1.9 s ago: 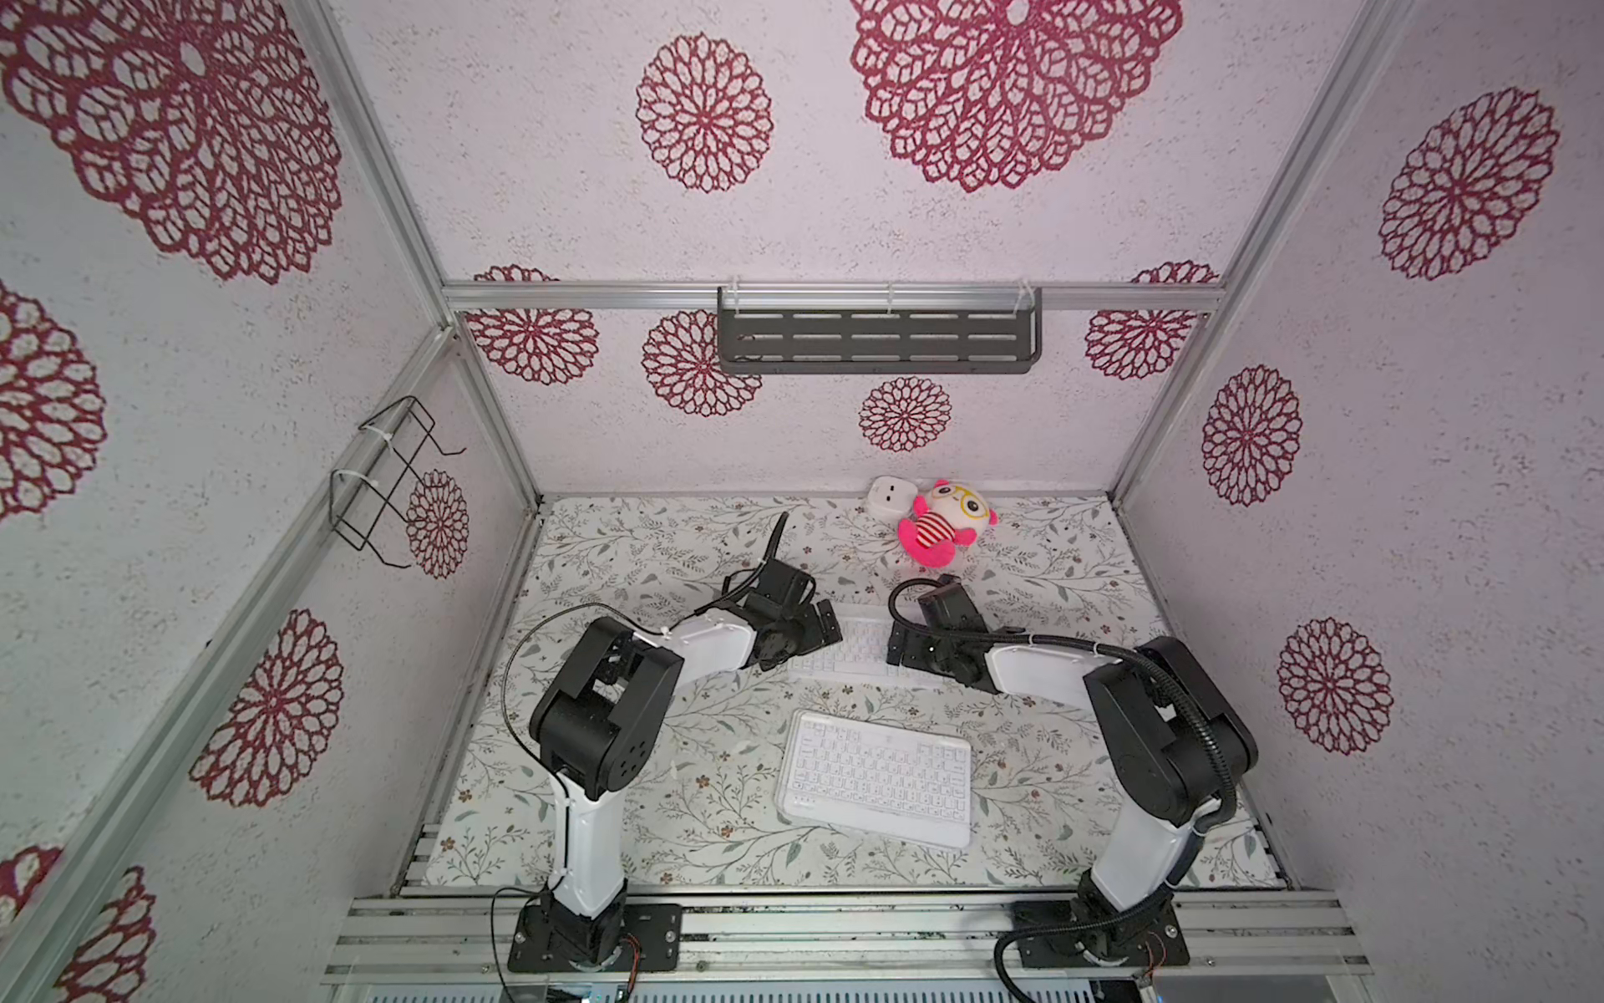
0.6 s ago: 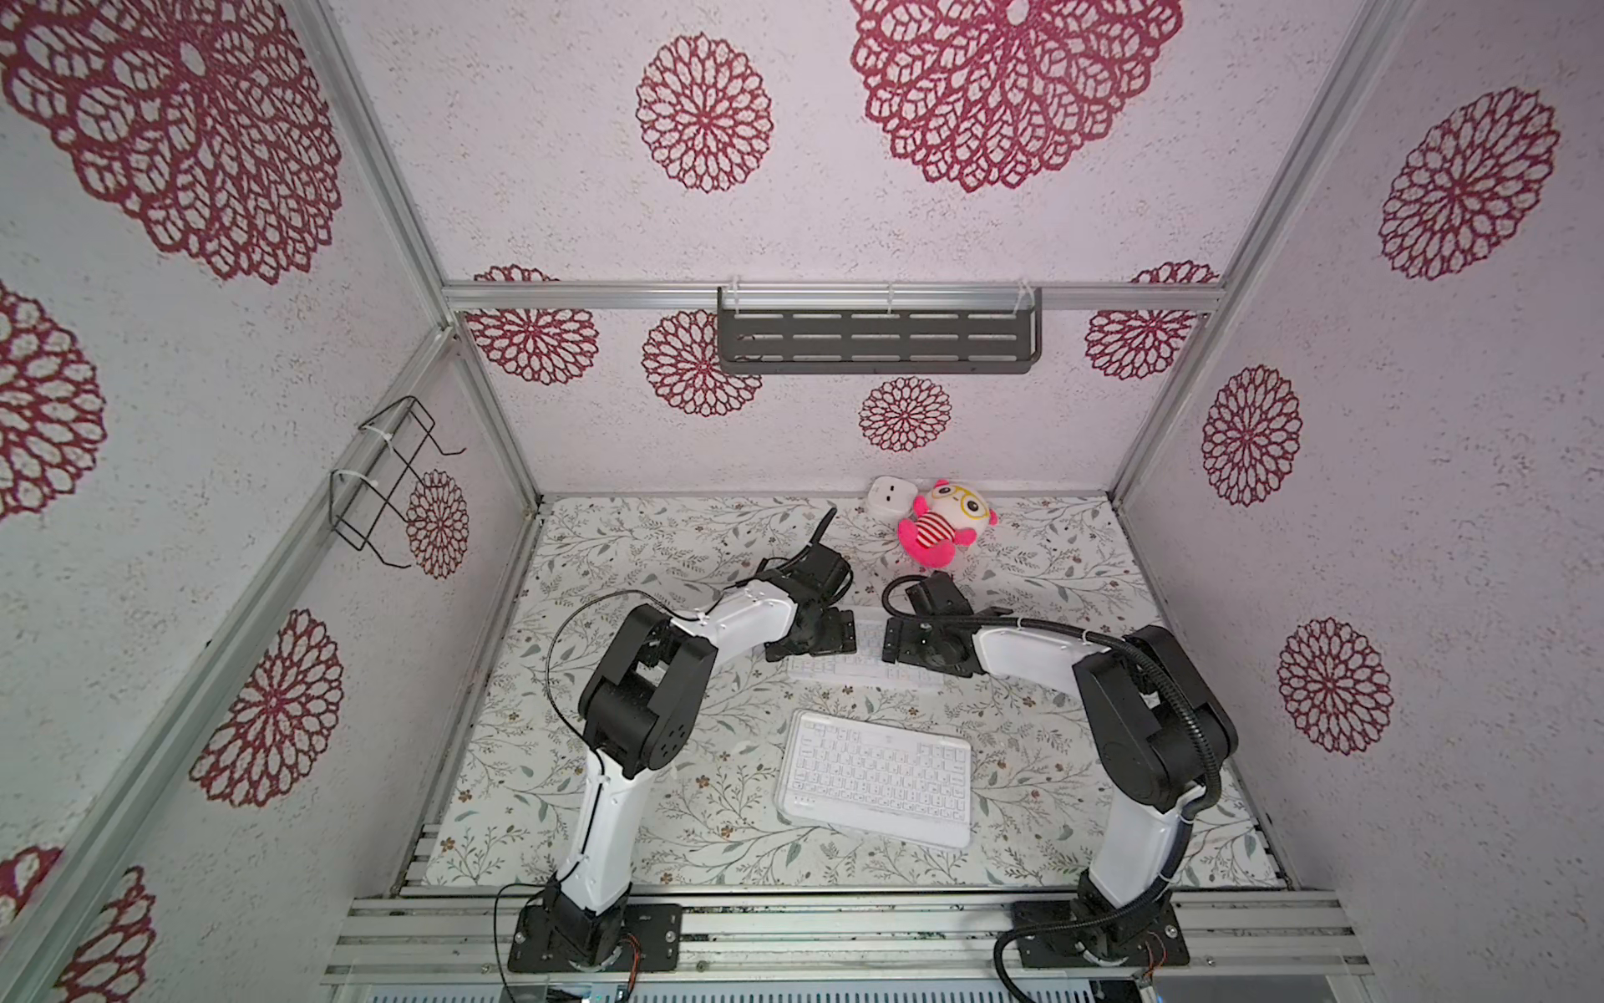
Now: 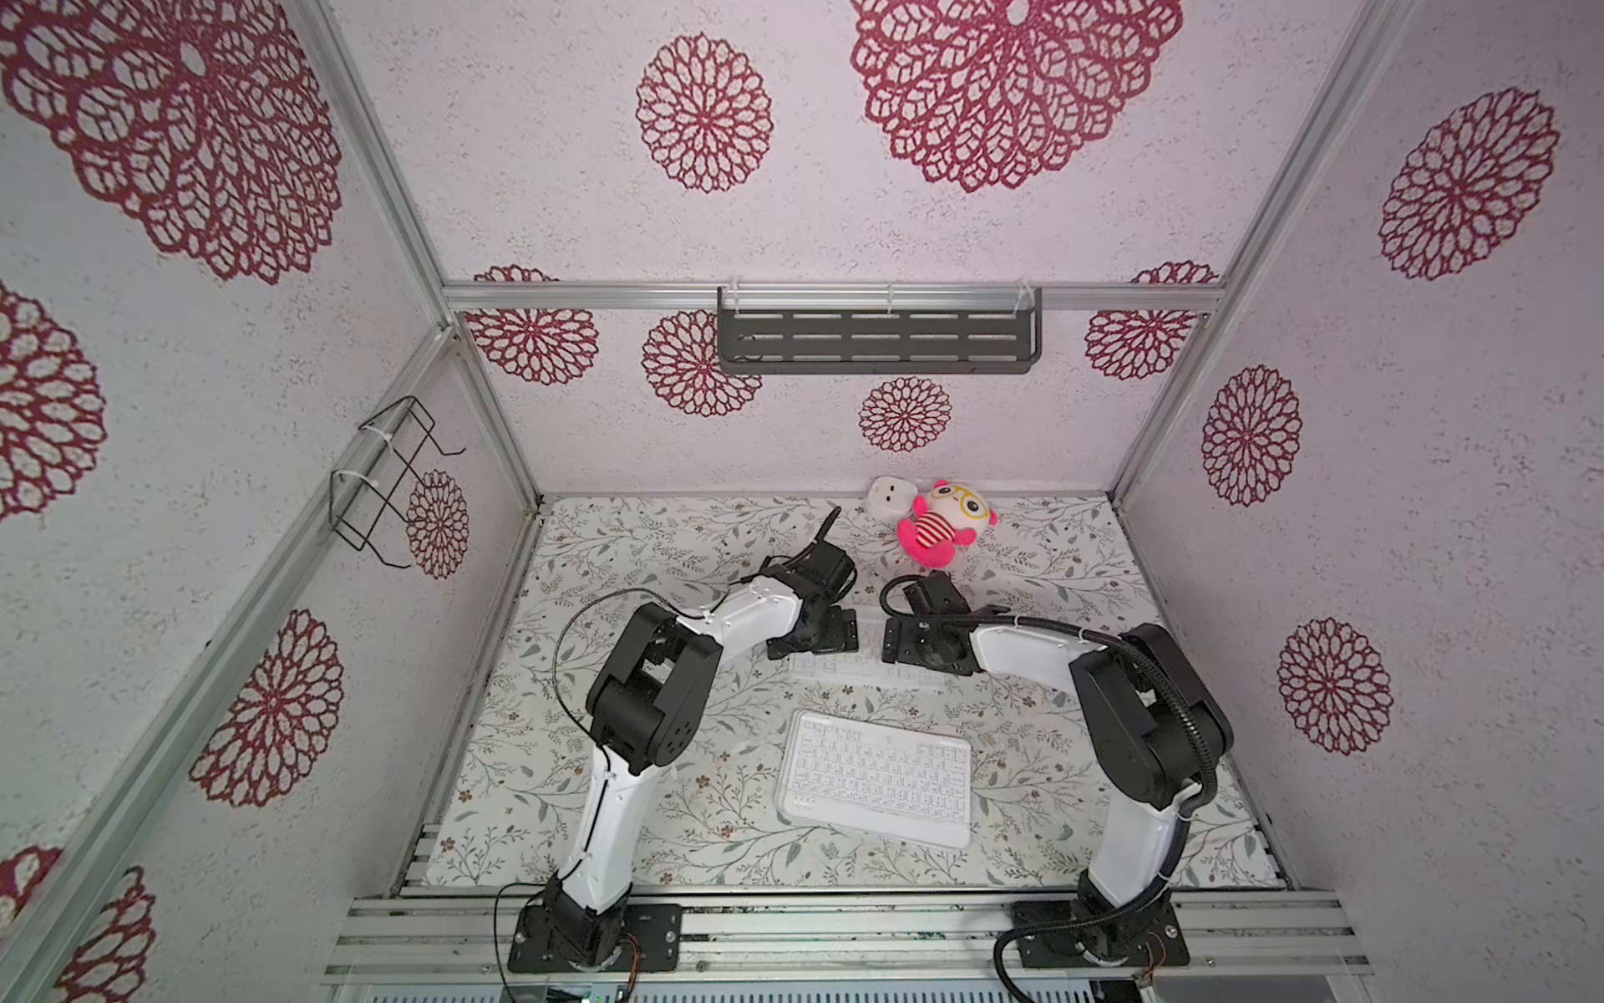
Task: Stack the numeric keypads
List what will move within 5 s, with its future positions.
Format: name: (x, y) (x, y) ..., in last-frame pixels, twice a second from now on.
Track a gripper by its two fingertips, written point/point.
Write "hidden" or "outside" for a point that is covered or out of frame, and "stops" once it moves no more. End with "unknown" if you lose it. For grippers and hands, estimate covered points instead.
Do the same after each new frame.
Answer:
white keyboard: (867, 647) (867, 647) (870, 650) (885, 649) (913, 642) (931, 640) (942, 639) (940, 639) (904, 641) (873, 650) (867, 654)
robot's left gripper: (794, 650)/(849, 644) (795, 650)/(850, 642) (794, 643)/(848, 633) (795, 638)/(848, 627) (844, 648)/(895, 636) (848, 650)/(899, 638) (842, 649)/(895, 637) (841, 649)/(893, 636) (830, 649)/(883, 637) (792, 657)/(847, 648) (790, 659)/(846, 651)
robot's right gripper: (887, 646)/(941, 656) (887, 645)/(938, 657) (886, 656)/(935, 671) (894, 643)/(936, 666) (869, 609)/(892, 629) (926, 581)/(972, 605) (957, 618)/(1009, 639) (962, 620)/(1016, 636) (923, 629)/(977, 638) (889, 647)/(943, 654) (893, 646)/(947, 657)

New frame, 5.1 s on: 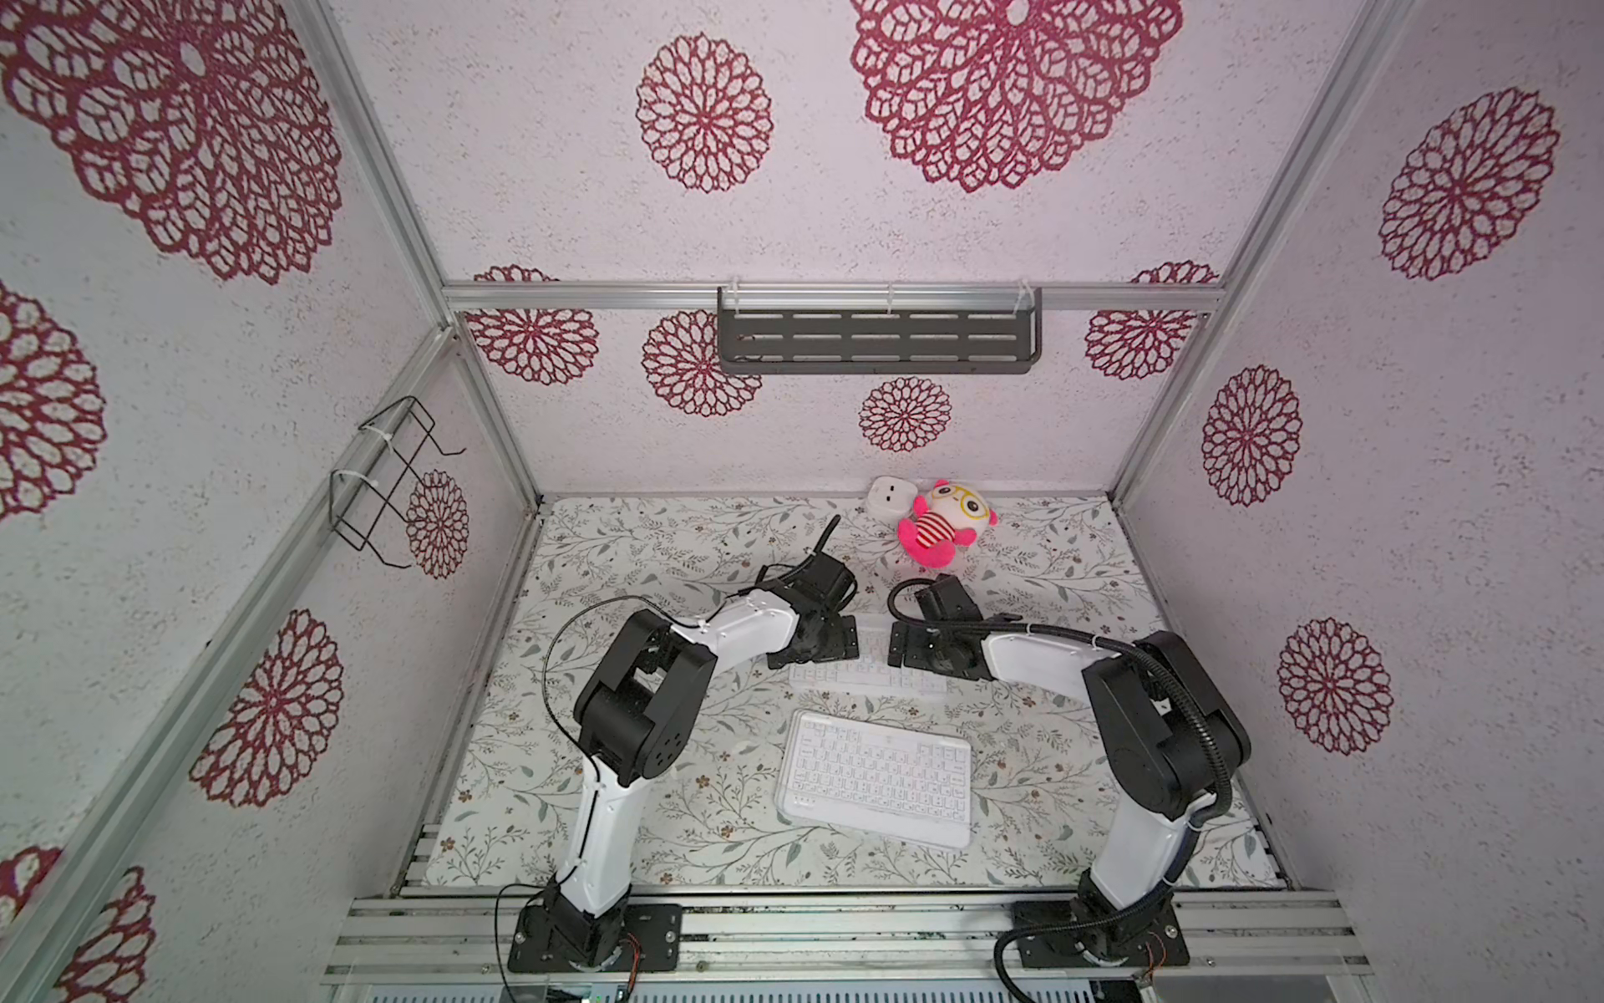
white keyboard: (867, 654) (867, 654) (866, 657) (863, 654) (861, 646) (858, 638) (856, 628) (870, 623) (885, 622) (893, 622) (899, 604)
robot's right gripper: (893, 648)/(948, 658) (887, 655)/(943, 662) (884, 658)/(940, 666) (885, 655)/(936, 671) (895, 631)/(933, 657) (901, 603)/(930, 631) (911, 588)/(925, 612) (885, 611)/(890, 635) (895, 622)/(901, 638) (902, 622)/(909, 639) (910, 601)/(917, 618)

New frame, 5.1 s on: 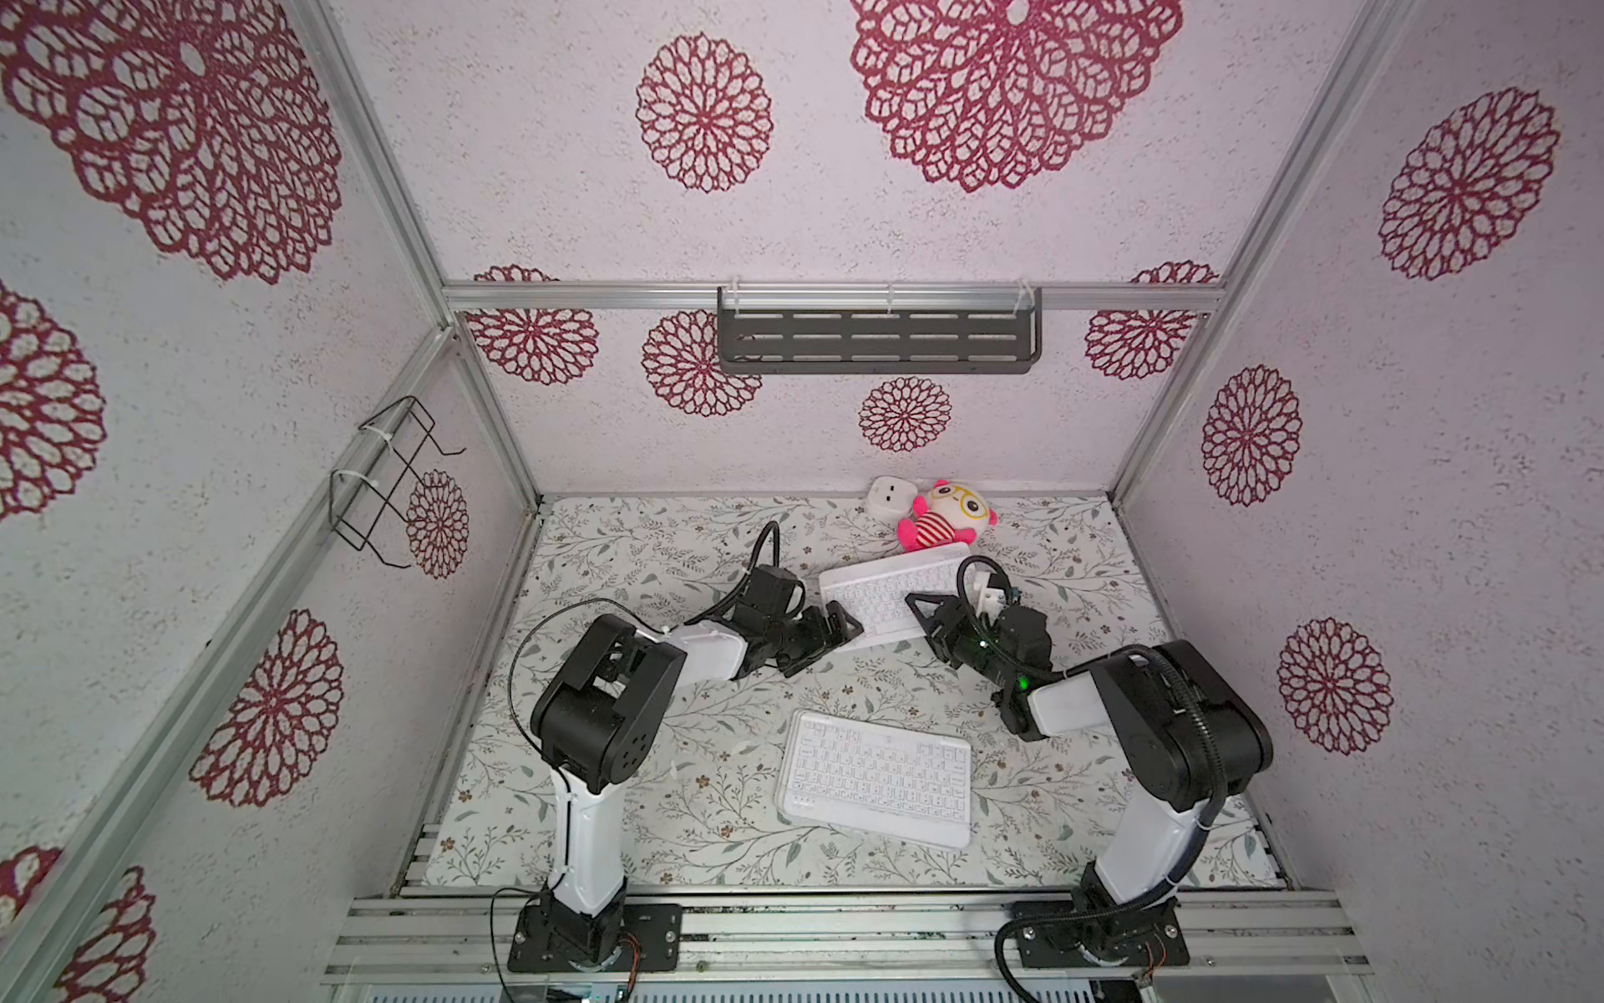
white keyboard: (900, 599) (897, 597) (897, 584) (892, 584) (863, 600) (870, 687) (880, 746) (882, 754) (882, 762) stops
robot's left gripper: (821, 654)/(861, 630) (848, 621)/(868, 601) (857, 608)/(862, 602) (856, 600)/(857, 598) (821, 612)/(822, 610) (825, 705)/(827, 704) (832, 755)/(834, 753) (836, 759)/(838, 758) (836, 765)/(839, 763) (820, 780)/(847, 766) (804, 775)/(843, 758)
robot's right gripper: (909, 596)/(917, 613) (908, 597)/(916, 614) (909, 591)/(917, 608) (910, 575)/(916, 602) (946, 593)/(981, 626) (948, 666)/(998, 690) (934, 738)/(991, 758) (922, 752)/(976, 775) (913, 751)/(967, 774) (907, 765)/(964, 786) (905, 774)/(964, 795)

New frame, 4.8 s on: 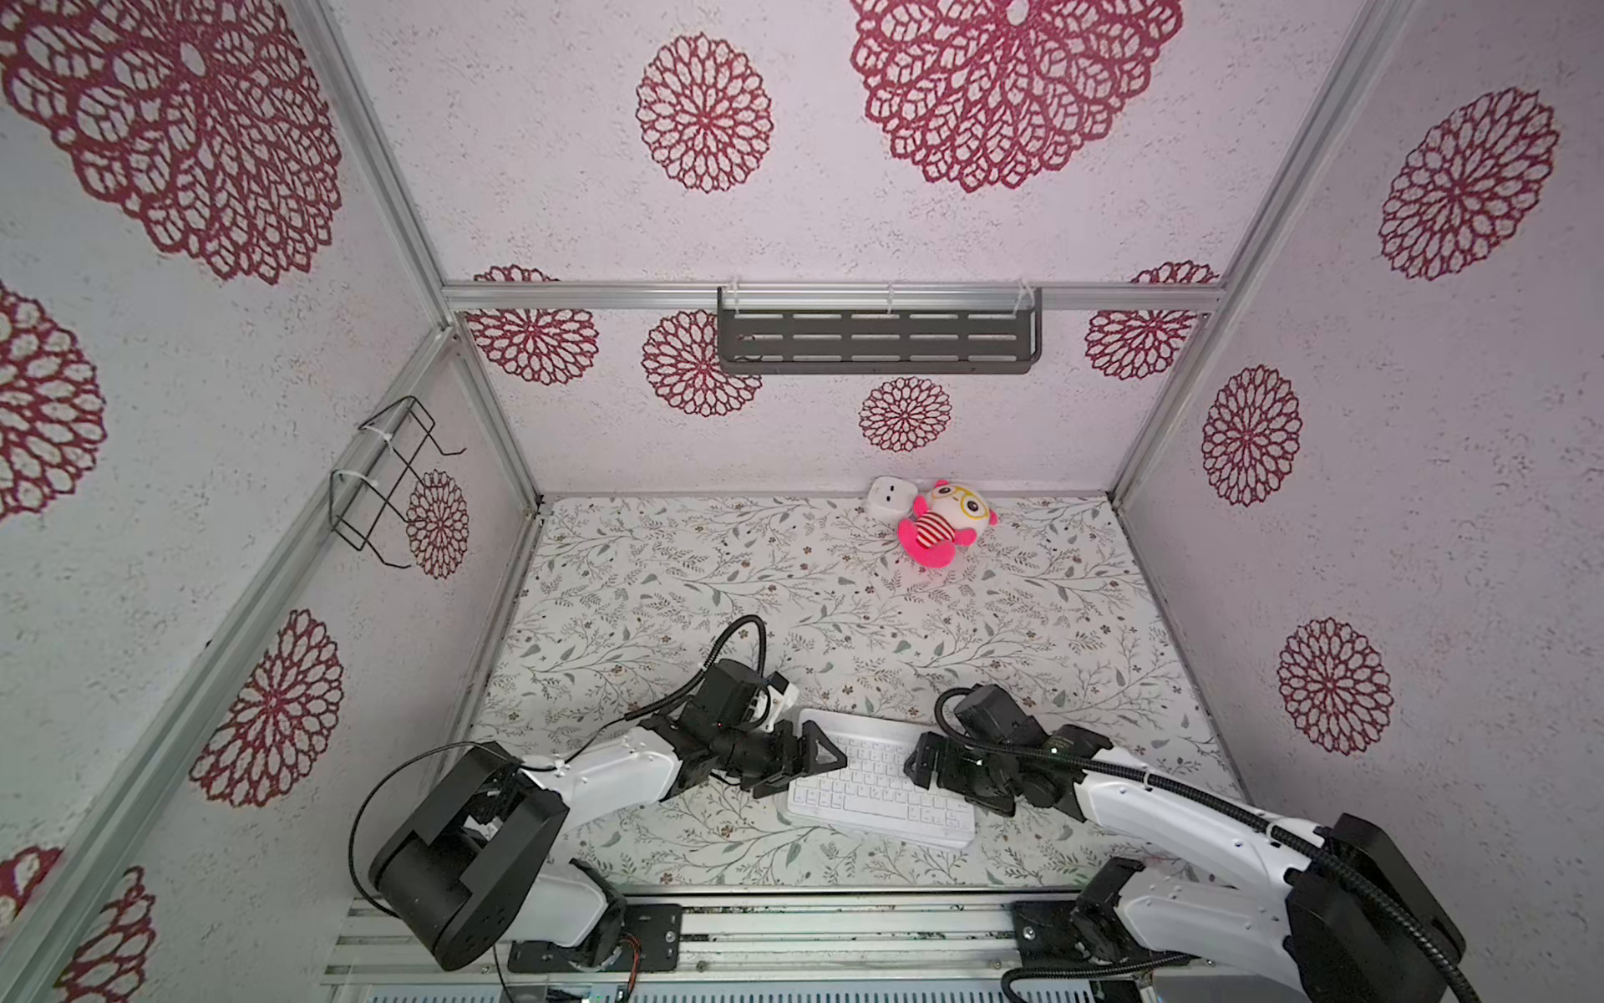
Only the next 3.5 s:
robot's left gripper: (807, 779)/(845, 763) (794, 771)/(837, 754) (749, 752)/(805, 737) (638, 627)/(707, 609) (519, 658)/(585, 626) (532, 646)/(594, 620) stops
robot's right gripper: (907, 769)/(964, 790) (904, 774)/(964, 794) (909, 770)/(972, 788) (983, 634)/(1050, 657) (1092, 618)/(1161, 650) (1079, 641)/(1141, 668) (1032, 639)/(1096, 648) (1035, 634)/(1099, 643)

